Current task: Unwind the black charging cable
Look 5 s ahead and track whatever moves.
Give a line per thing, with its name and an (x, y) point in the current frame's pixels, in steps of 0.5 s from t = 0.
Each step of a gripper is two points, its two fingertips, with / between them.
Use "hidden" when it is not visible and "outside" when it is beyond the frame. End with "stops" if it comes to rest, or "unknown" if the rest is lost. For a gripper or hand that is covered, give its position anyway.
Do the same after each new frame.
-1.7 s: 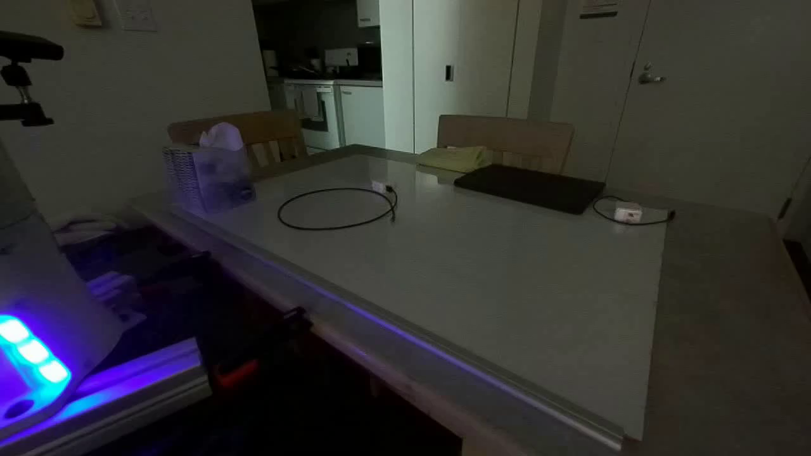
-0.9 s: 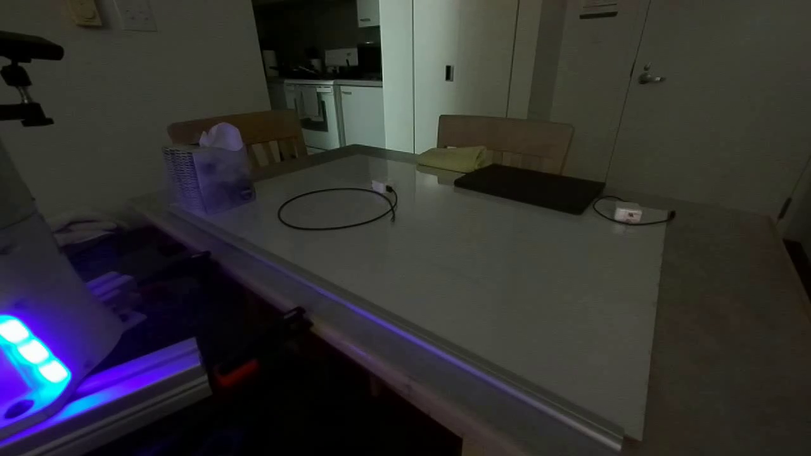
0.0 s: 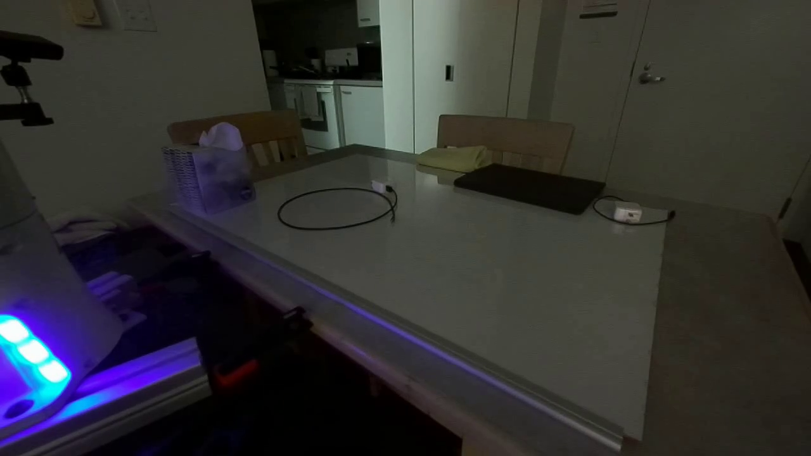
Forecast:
gripper: outside outside/(384, 7) (419, 66)/(380, 67) (414, 118)/(384, 117) (414, 130)/(385, 129) (404, 158)/(375, 156) (401, 165)/(373, 164) (402, 163)/(376, 164) (403, 159)/(379, 165) (394, 172)/(369, 177) (390, 185)/(362, 189)

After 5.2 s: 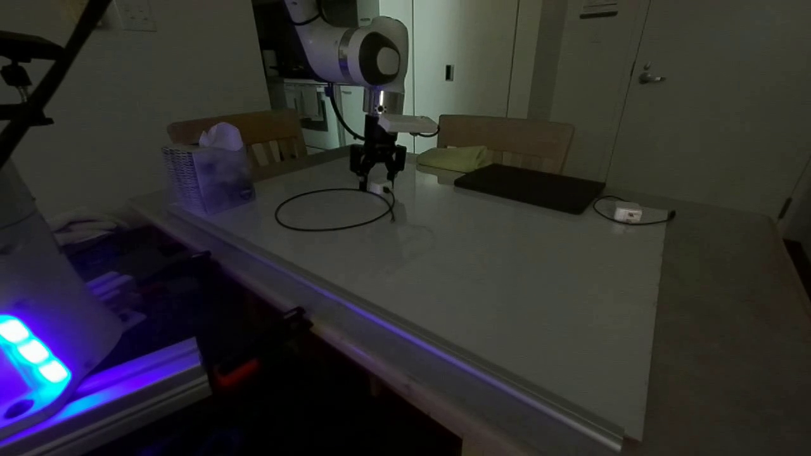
black charging cable: (338, 210) (335, 211) (334, 212) (332, 212) (332, 212) (330, 215) (329, 215) (333, 216) (337, 216) (347, 216) (357, 218)
white power adapter: (378, 187) (379, 187) (387, 184) (393, 180) (397, 182) (409, 197) (409, 198) (420, 204) (436, 212) (459, 219) (482, 226)
gripper: (389, 187)/(364, 191) (385, 189)/(370, 192) (393, 187)/(376, 189) (402, 183)/(383, 183) (406, 187)/(386, 186) (420, 201)/(399, 198) (420, 203)/(399, 200) (426, 206)/(405, 203) (447, 217)/(429, 212) (462, 226)/(450, 218) (479, 235)/(473, 224)

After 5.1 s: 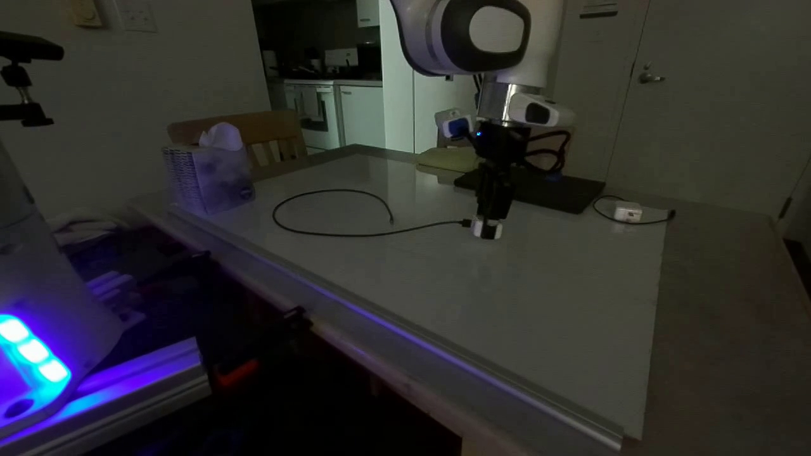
black charging cable: (360, 218) (379, 222) (388, 227) (381, 236) stops
white power adapter: (488, 228) (523, 221) (539, 223) (526, 258) (550, 270) (551, 278) (544, 279) stops
gripper: (488, 238)/(481, 227) (535, 231)/(514, 220) (551, 237)/(528, 224) (534, 275)/(517, 259) (555, 284)/(547, 266) (551, 292)/(548, 273) (544, 292)/(542, 272) (532, 299)/(531, 270) (535, 277)/(532, 246) (508, 211)/(495, 189) (465, 195)/(440, 176)

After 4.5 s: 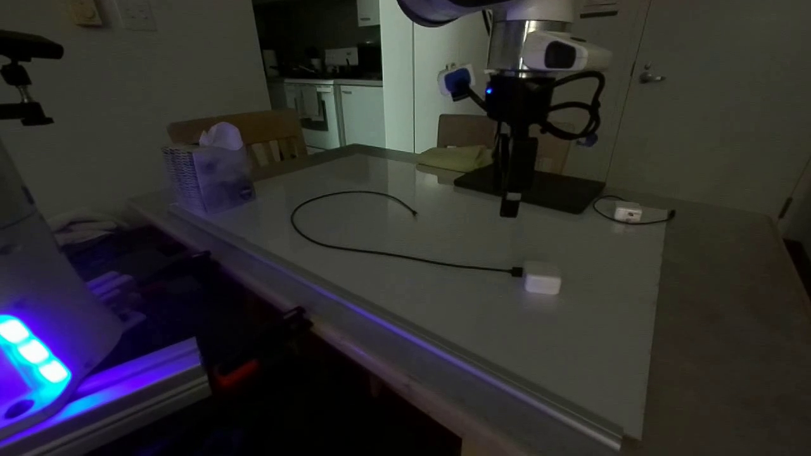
gripper: (510, 215)/(498, 193) (468, 194)/(444, 176) (407, 213)/(375, 195) (405, 213)/(374, 196) (409, 214)/(375, 199) (428, 204)/(384, 200) (454, 188)/(410, 189) (452, 188)/(407, 183) (451, 189)/(406, 183) (440, 198)/(395, 190) (430, 212)/(386, 207)

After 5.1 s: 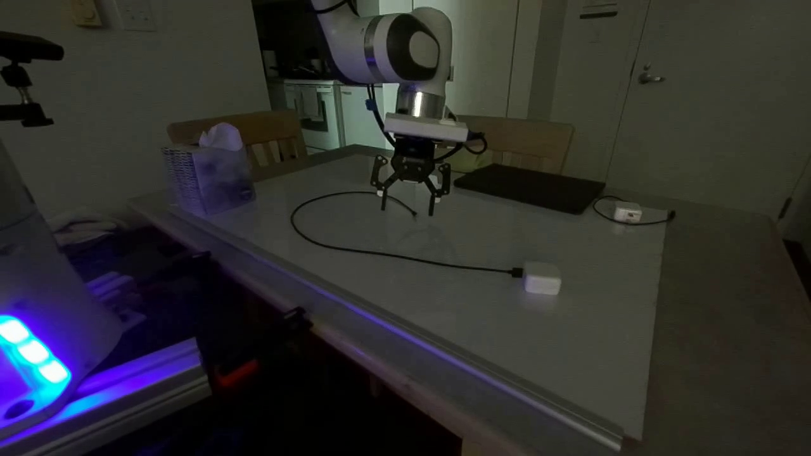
black charging cable: (384, 238) (384, 238) (384, 238) (384, 238) (383, 237) (380, 236) (377, 235) (372, 234) (370, 232) stops
gripper: (429, 214)/(386, 210) (427, 216)/(385, 215) (425, 212)/(388, 214) (420, 211)/(404, 213) (405, 209)/(403, 210) (393, 200)/(391, 201) (390, 199)/(389, 199) (376, 190)/(375, 190) (368, 180)/(367, 181) (366, 178)/(365, 179) (350, 161)/(350, 161)

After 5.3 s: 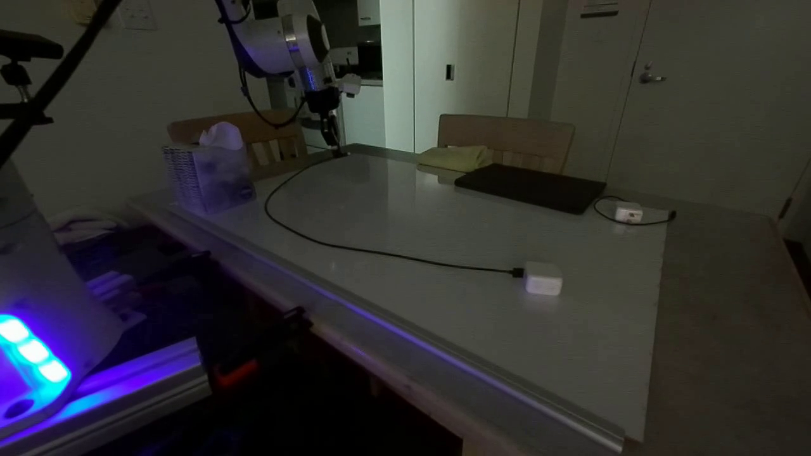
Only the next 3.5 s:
gripper: (338, 156)/(338, 156) (328, 154)/(328, 154) (311, 154)/(311, 155) (292, 155)/(292, 156) (281, 157)/(282, 158) (271, 157)/(272, 158) (266, 157)/(268, 158) (274, 155)/(286, 161)

